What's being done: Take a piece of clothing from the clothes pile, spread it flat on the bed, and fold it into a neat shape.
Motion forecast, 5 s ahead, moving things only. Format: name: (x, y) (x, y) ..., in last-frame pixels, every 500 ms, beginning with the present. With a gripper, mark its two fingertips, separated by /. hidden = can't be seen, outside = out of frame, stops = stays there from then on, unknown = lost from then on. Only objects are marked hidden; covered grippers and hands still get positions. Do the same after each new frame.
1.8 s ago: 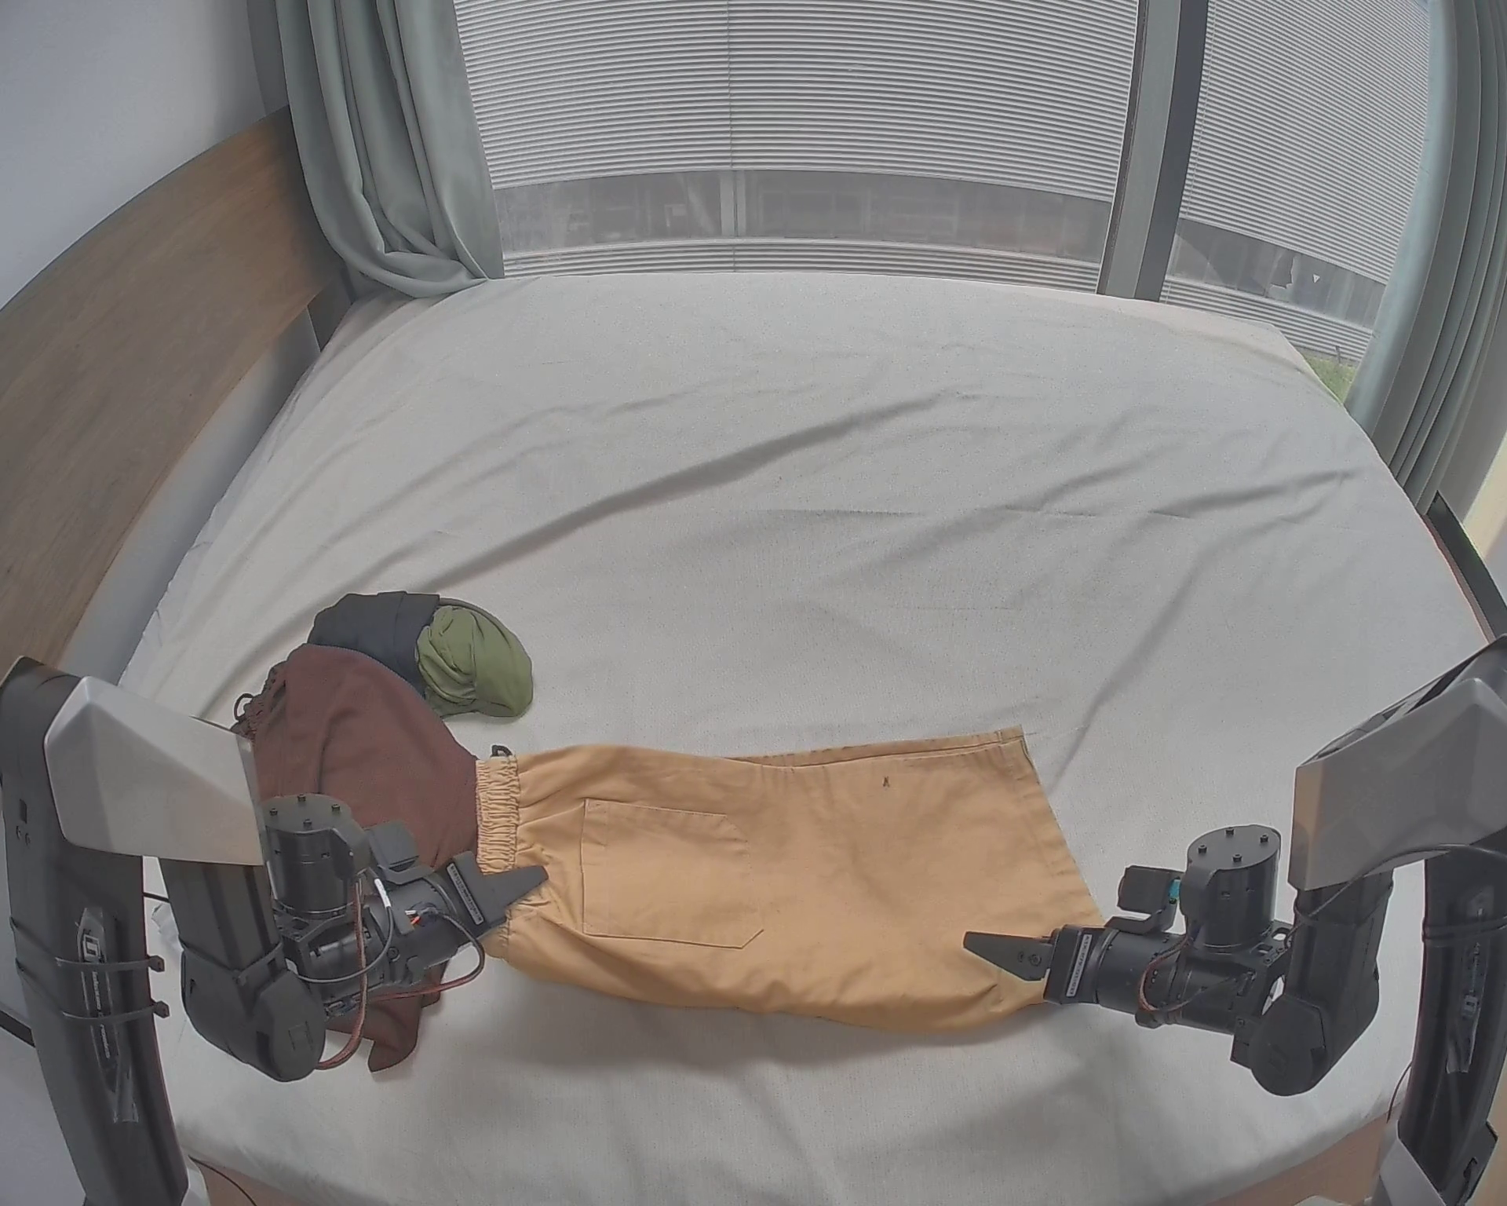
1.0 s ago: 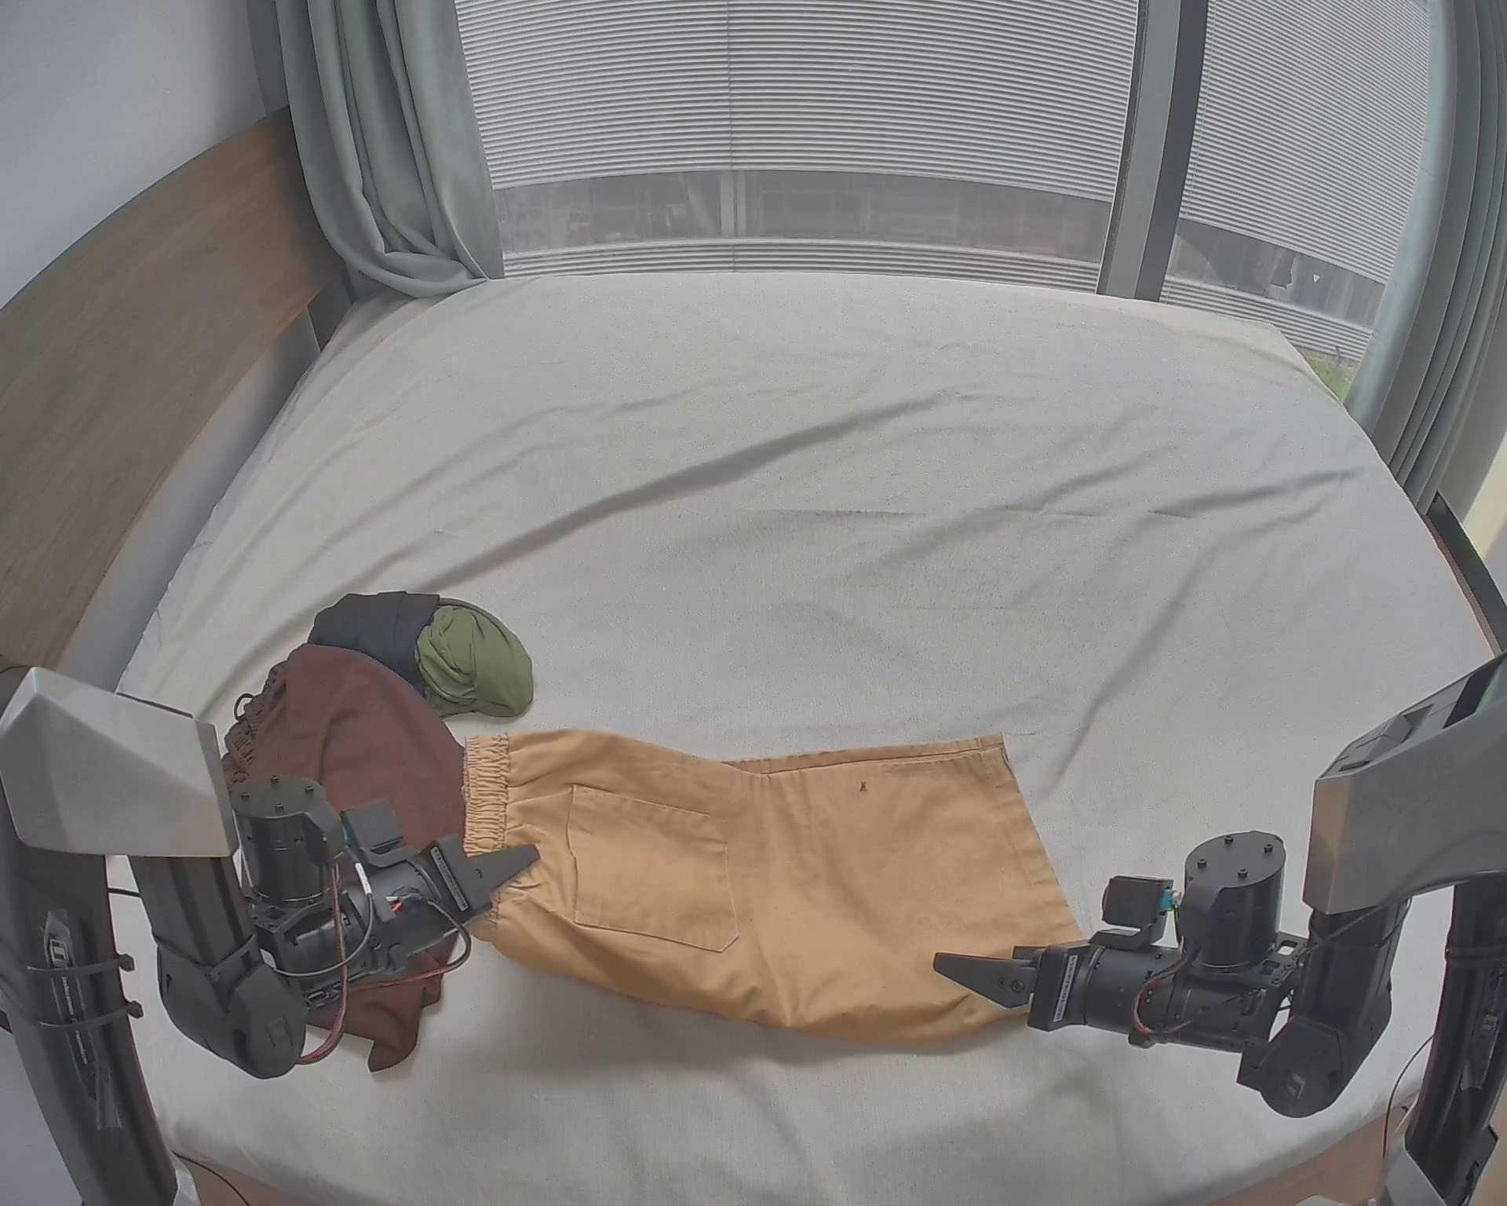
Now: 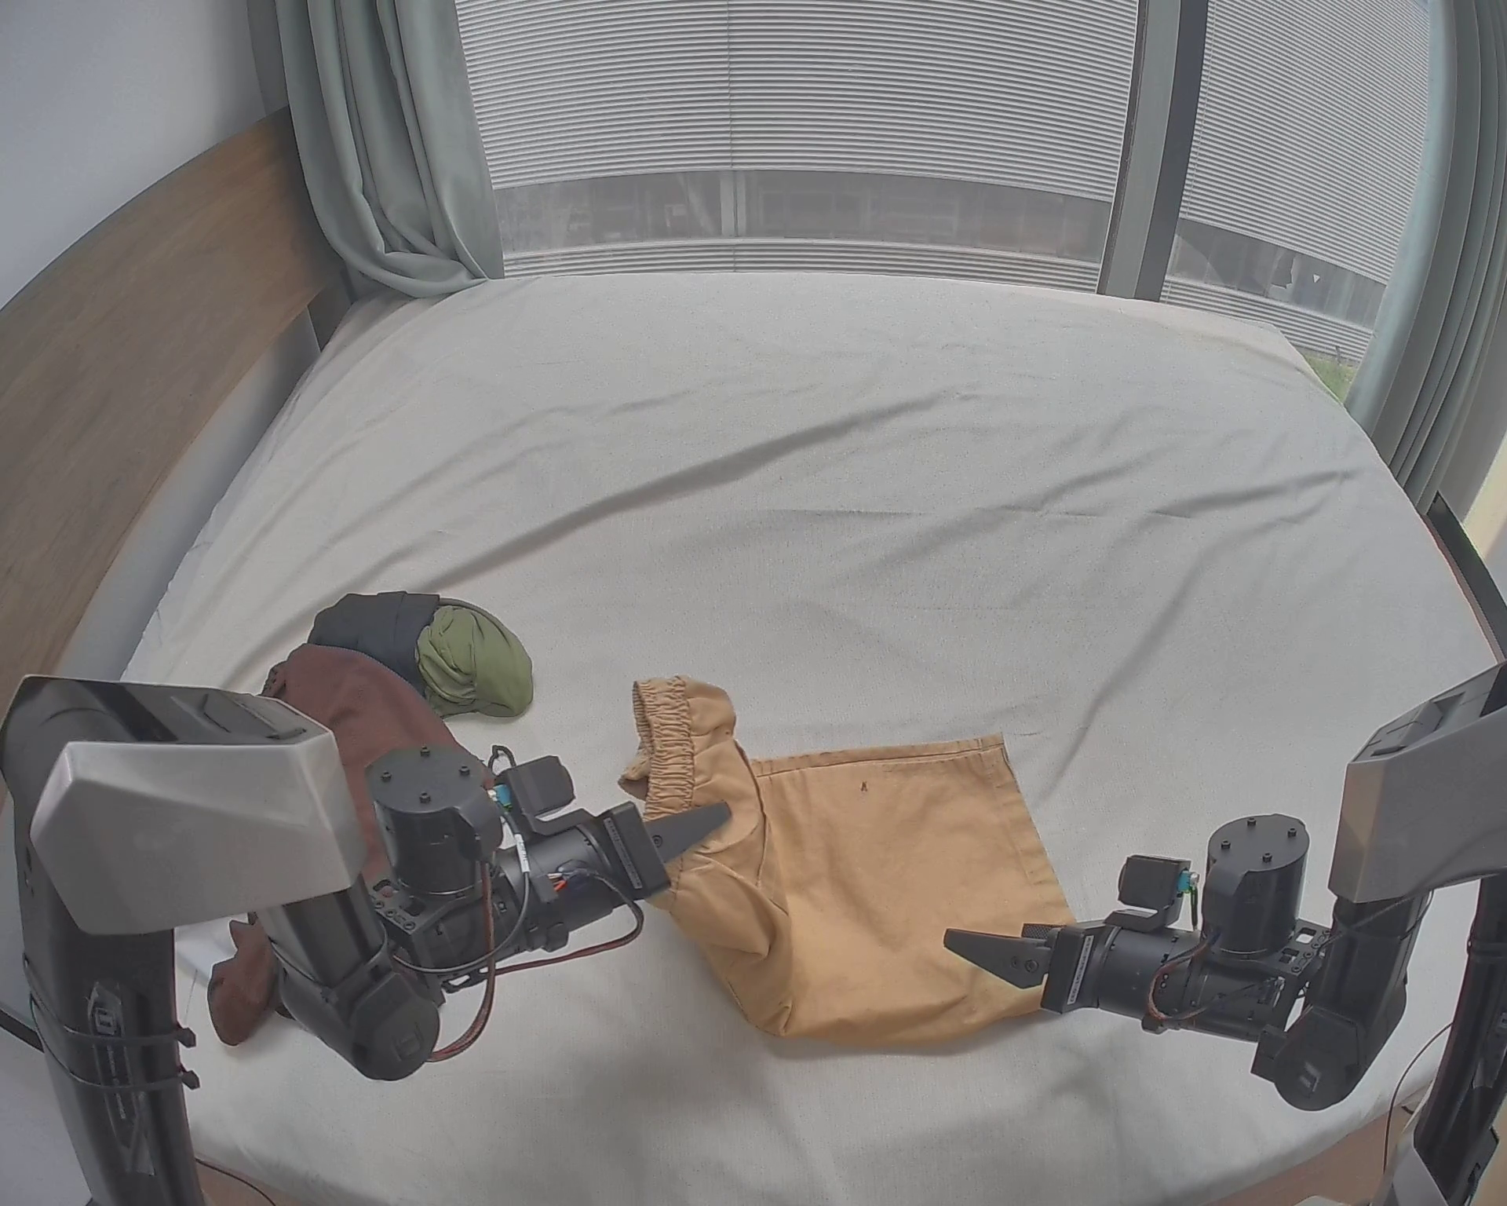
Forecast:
tan shorts: (836, 876) (860, 876) (885, 876) (904, 879) (916, 886) stops
robot's left gripper: (712, 810)/(721, 807) (775, 828)/(784, 824) (836, 832)/(845, 830) (889, 845)/(899, 842) (926, 860)/(936, 857) (905, 867)/(982, 847) (855, 859)/(937, 835) (747, 859)/(826, 839) (606, 855)/(671, 844) (487, 878)/(546, 903) (467, 897)/(531, 938)
robot's right gripper: (952, 931)/(1028, 924) (959, 915)/(1034, 910) (968, 896)/(1042, 894) (978, 878)/(1051, 878) (981, 870)/(1054, 870) (983, 867)/(1055, 868) (977, 878)/(1050, 877) (966, 894)/(1040, 890) (962, 903)/(1036, 899) (961, 908)/(1036, 904) (969, 923)/(1045, 920)

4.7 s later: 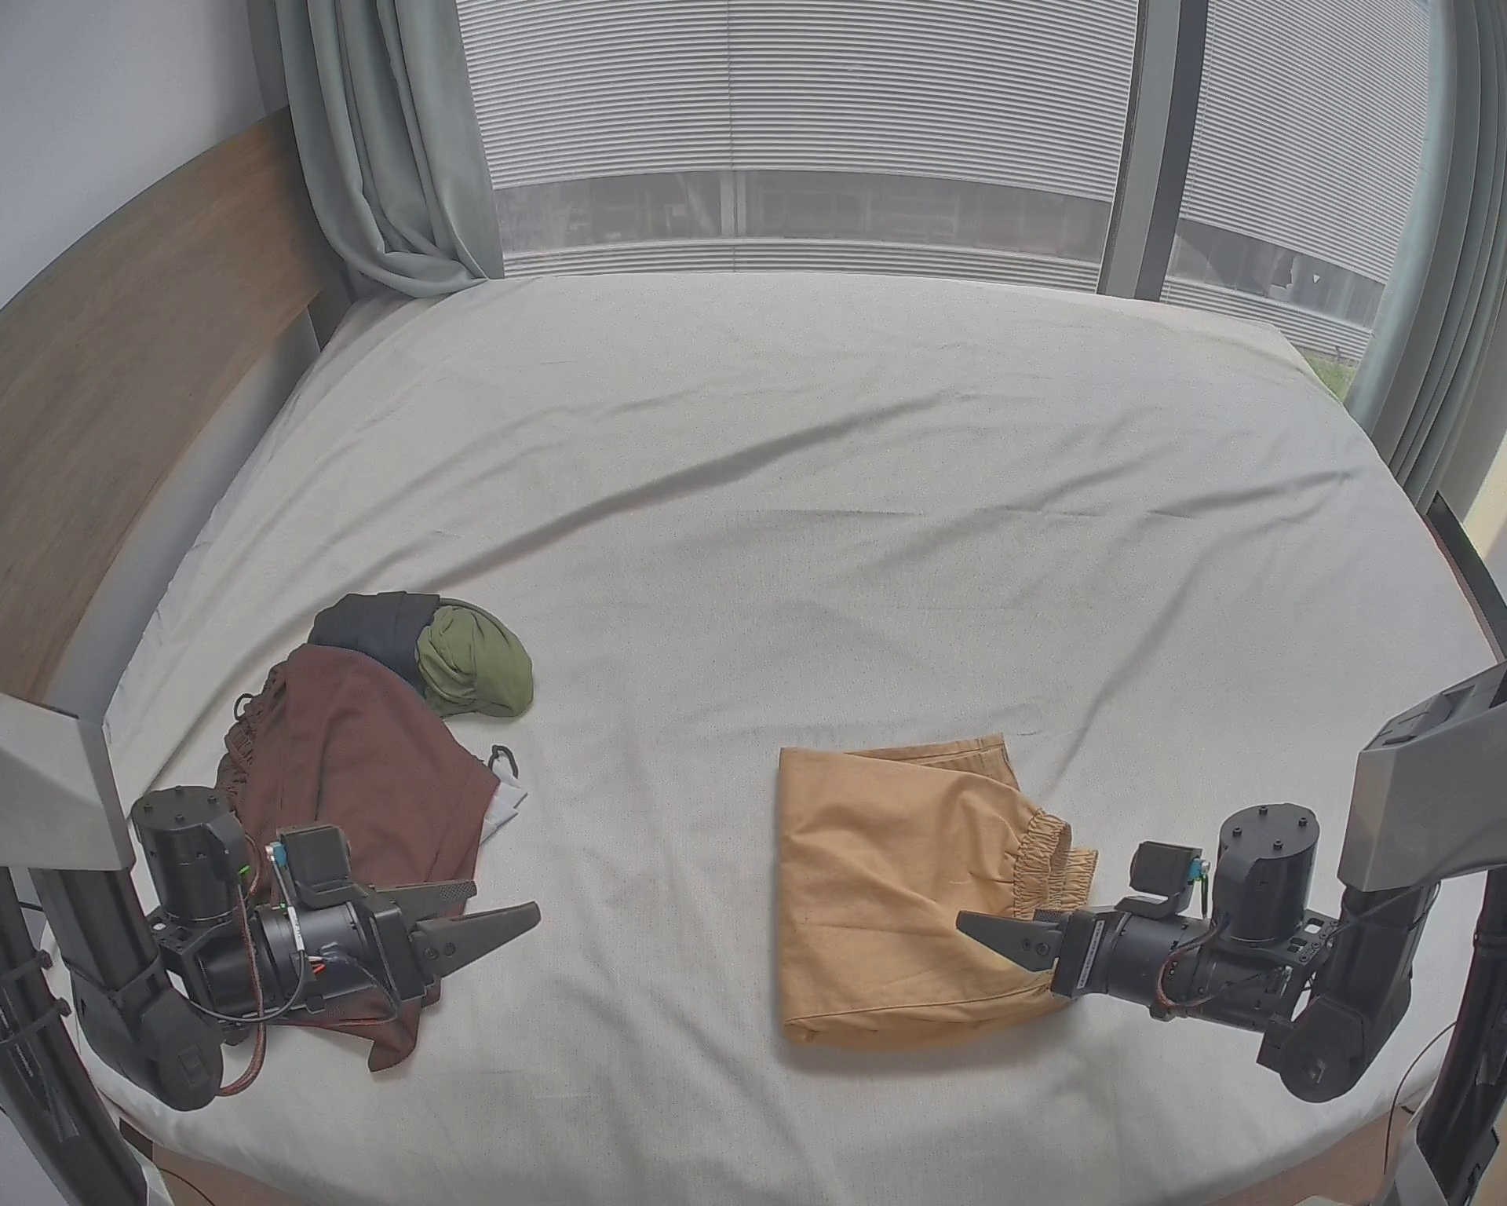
tan shorts: (923, 895) (923, 895) (923, 895) (923, 895) (923, 895) (921, 892) (910, 886) (892, 864) (876, 810) (851, 735) (827, 681)
robot's left gripper: (473, 883)/(533, 910) (469, 908)/(533, 950) (475, 927)/(540, 968) (480, 935)/(544, 977) (481, 937)/(544, 980) (481, 937)/(544, 979) (482, 936)/(545, 978) (495, 942)/(558, 988) stops
robot's right gripper: (964, 912)/(1039, 908) (994, 927)/(1071, 921) (1022, 970)/(1100, 963) (1011, 978)/(1086, 976) (979, 961)/(1050, 968) (1002, 952)/(1017, 953) (967, 918)/(983, 919) (943, 854)/(958, 854) (925, 781)/(938, 781) (897, 681)/(910, 685) (864, 610)/(878, 617)

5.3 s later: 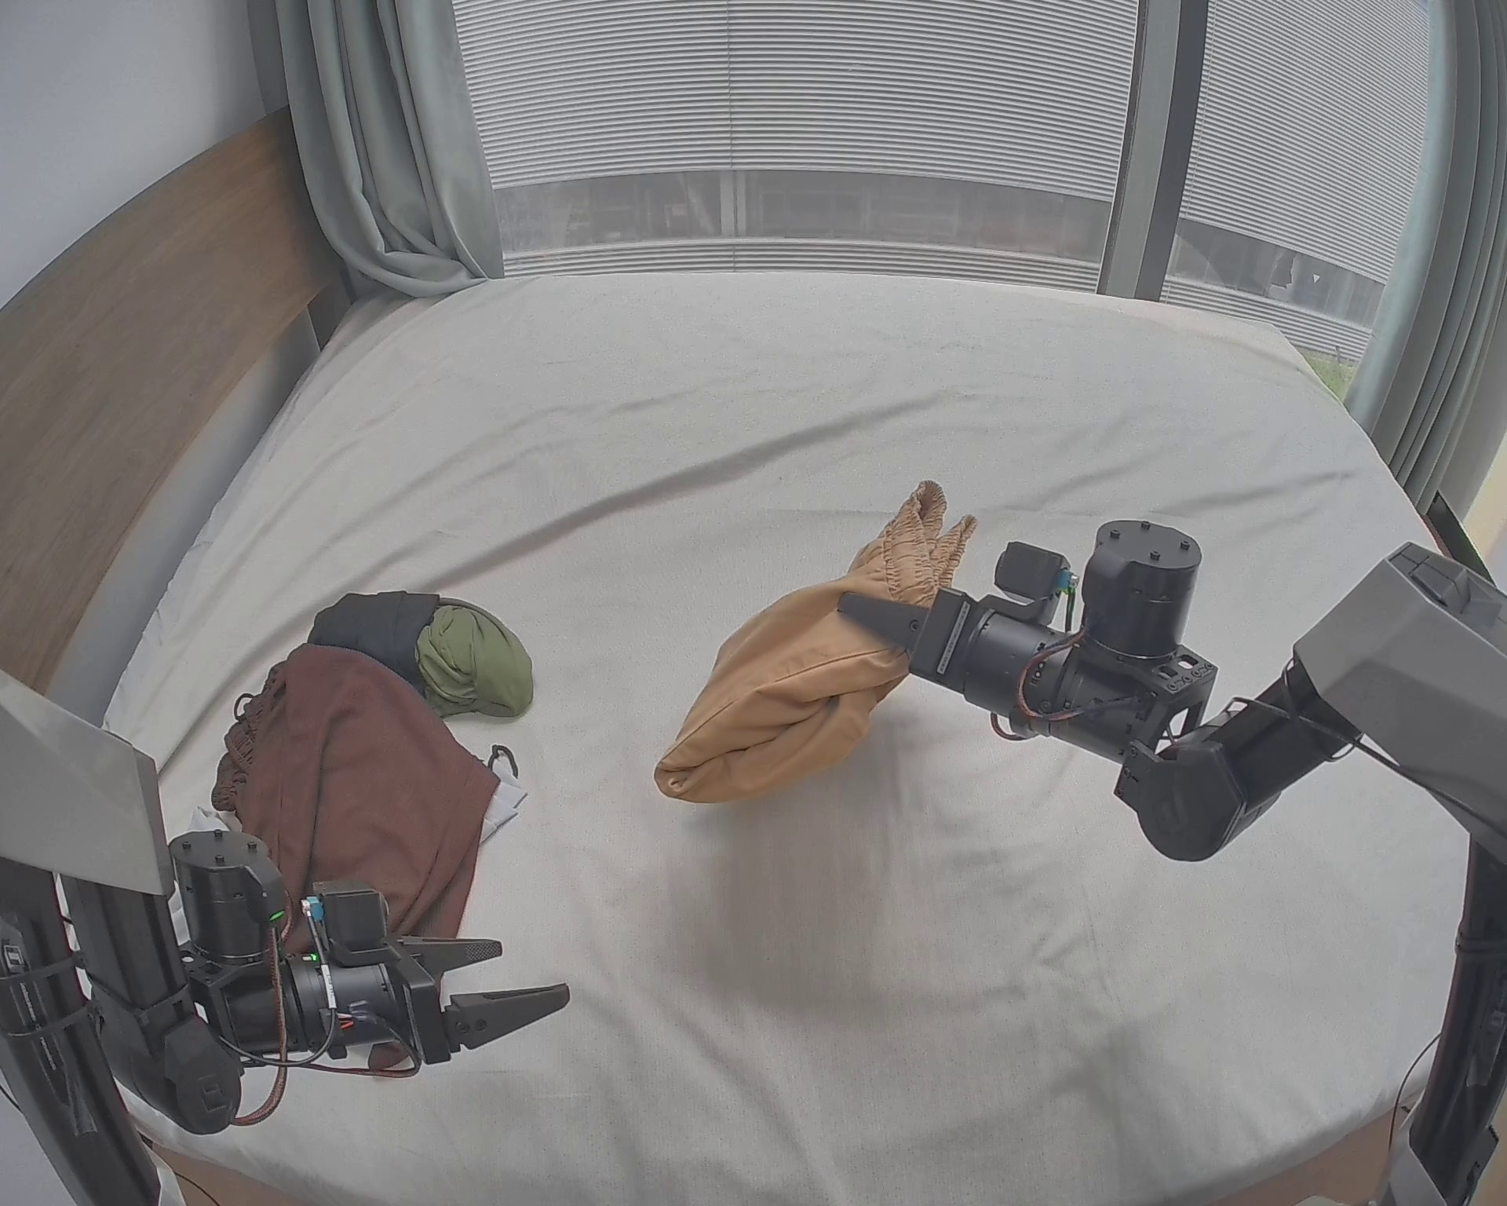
tan shorts: (812, 657) (799, 627) (793, 638) (792, 676) (797, 704) (806, 708) stops
robot's left gripper: (499, 946)/(562, 993) (499, 946)/(562, 993) (498, 943)/(561, 990) (500, 944)/(563, 991) (501, 947)/(564, 994) (501, 947)/(564, 994) (501, 944)/(564, 991) (500, 941)/(562, 988) (500, 941)/(562, 987) (507, 902)/(552, 928) (513, 846)/(554, 908)
robot's right gripper: (847, 596)/(862, 603) (837, 568)/(851, 576) (802, 519)/(817, 527) (823, 614)/(838, 621) (864, 698)/(879, 704) (867, 704)/(909, 719) (924, 622)/(990, 652) (841, 629)/(915, 654) (836, 697)/(914, 711) (848, 656)/(929, 673) (969, 684)/(1059, 680)

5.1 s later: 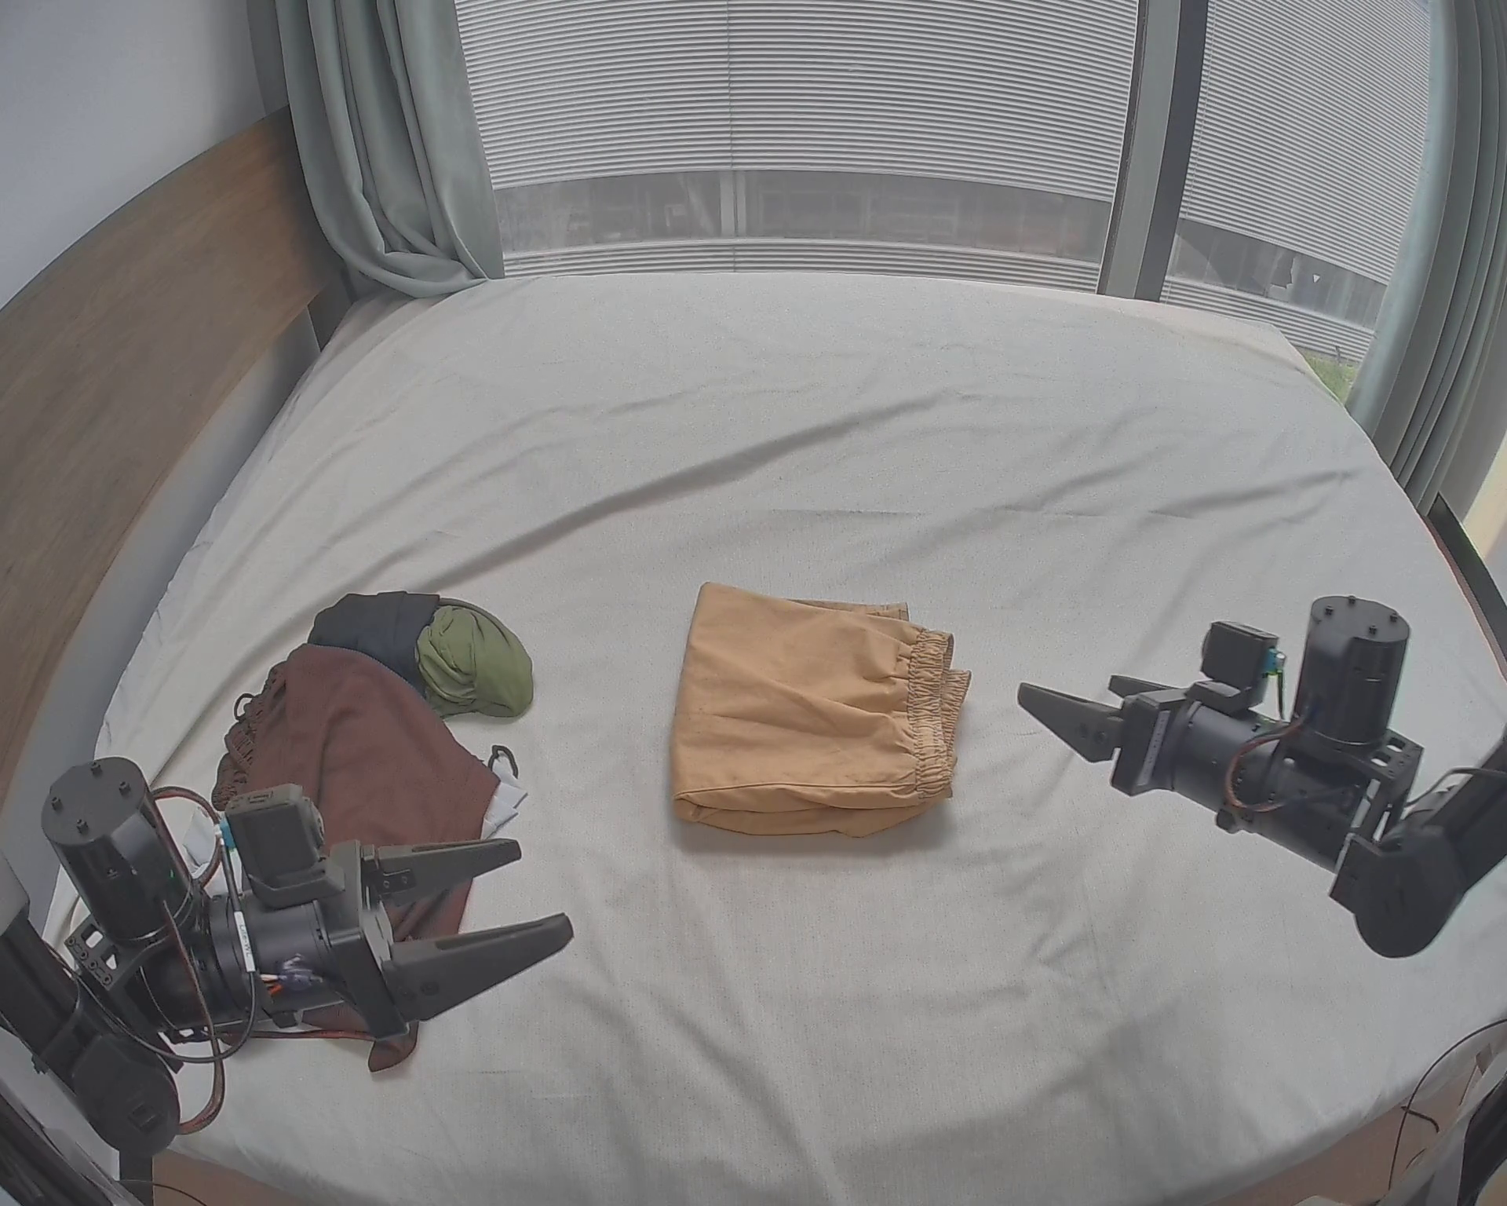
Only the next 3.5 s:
robot's left gripper: (513, 845)/(561, 924) (575, 909)/(637, 1036) (534, 909)/(597, 1072) (271, 936)/(323, 1060) (183, 1037)/(252, 1157) (105, 1016)/(198, 1107) (64, 1002)/(167, 1066) (69, 1009)/(173, 1070)
robot's right gripper: (1022, 685)/(1111, 678) (1170, 683)/(1247, 676) (1306, 695)/(1363, 681) (1435, 770)/(1475, 739) (1389, 1008)/(1453, 946) (1447, 975)/outside (1443, 983)/outside (1426, 1001)/(1504, 949)

